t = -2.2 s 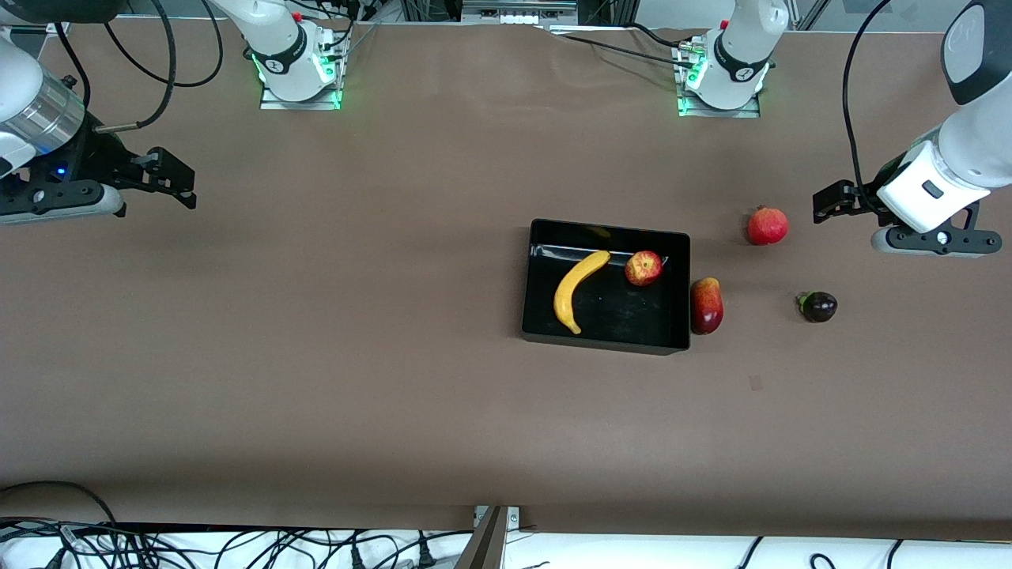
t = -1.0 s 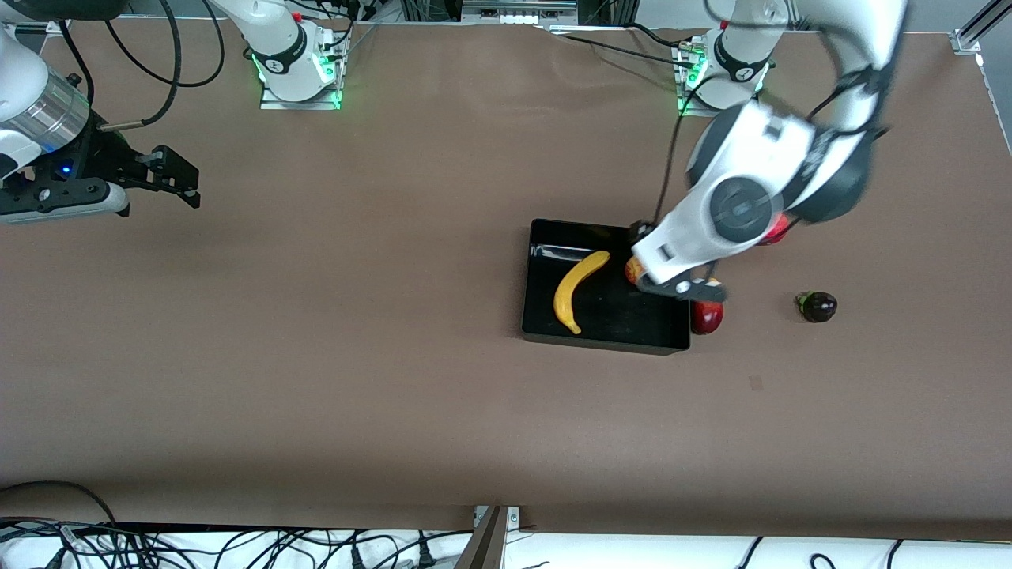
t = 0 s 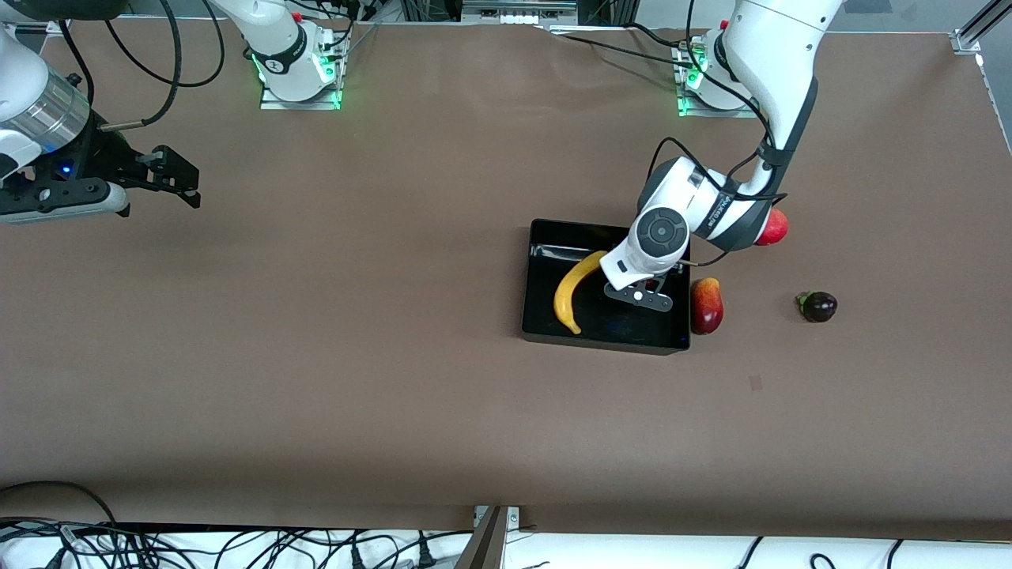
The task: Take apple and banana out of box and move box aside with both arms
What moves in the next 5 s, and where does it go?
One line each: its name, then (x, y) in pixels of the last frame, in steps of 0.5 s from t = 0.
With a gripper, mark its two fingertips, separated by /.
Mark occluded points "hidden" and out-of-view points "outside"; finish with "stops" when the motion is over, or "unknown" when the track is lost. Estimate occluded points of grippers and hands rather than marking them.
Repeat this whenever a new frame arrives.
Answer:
yellow banana: (574, 288) (574, 288) (574, 288) (574, 288) (574, 288) (574, 288) (574, 288) (574, 288) (586, 294) (643, 305) (688, 319)
robot's left gripper: (622, 261)/(662, 271) (626, 263)/(658, 271) (676, 238)/(715, 245) (742, 244)/(776, 254) (710, 237)/(740, 247) (712, 240)/(756, 254) (597, 259)/(643, 268) (561, 276)/(601, 285) (569, 278)/(584, 281) (617, 281)/(634, 283) (743, 308)/(759, 313)
robot's right gripper: (131, 213)/(195, 204) (132, 213)/(196, 204) (132, 213)/(196, 204) (132, 213)/(196, 204) (132, 213)/(196, 204) (132, 213)/(196, 204) (132, 213)/(196, 204) (132, 213)/(196, 204) (132, 213)/(197, 204) (134, 212)/(199, 204) (166, 215)/(230, 202)

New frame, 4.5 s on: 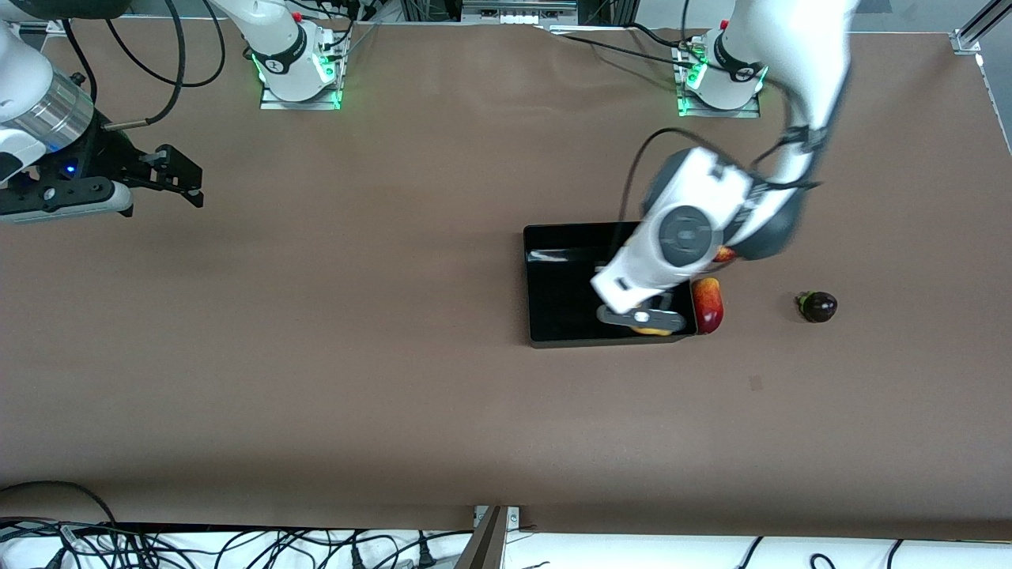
yellow banana: (642, 305) (687, 319) (732, 333) (761, 341) stops
black plastic box: (609, 283) (609, 283) (609, 283) (609, 283) (609, 283) (608, 283) (589, 293) (519, 312) (403, 308) (312, 291) (317, 288)
robot's left gripper: (615, 281)/(632, 283) (742, 307)/(759, 312) (751, 330)/(774, 342) (751, 298)/(797, 321) (790, 259)/(852, 257) (815, 215)/(879, 213) (811, 212)/(874, 211) stops
robot's right gripper: (134, 212)/(198, 204) (165, 215)/(229, 202) (276, 242)/(328, 223) (432, 252)/(478, 242) (496, 268)/(539, 262) (502, 283)/(538, 278) (518, 286)/(523, 286) (440, 318)/(441, 317) (300, 315)/(302, 315) (237, 295)/(239, 295) (247, 292)/(248, 291)

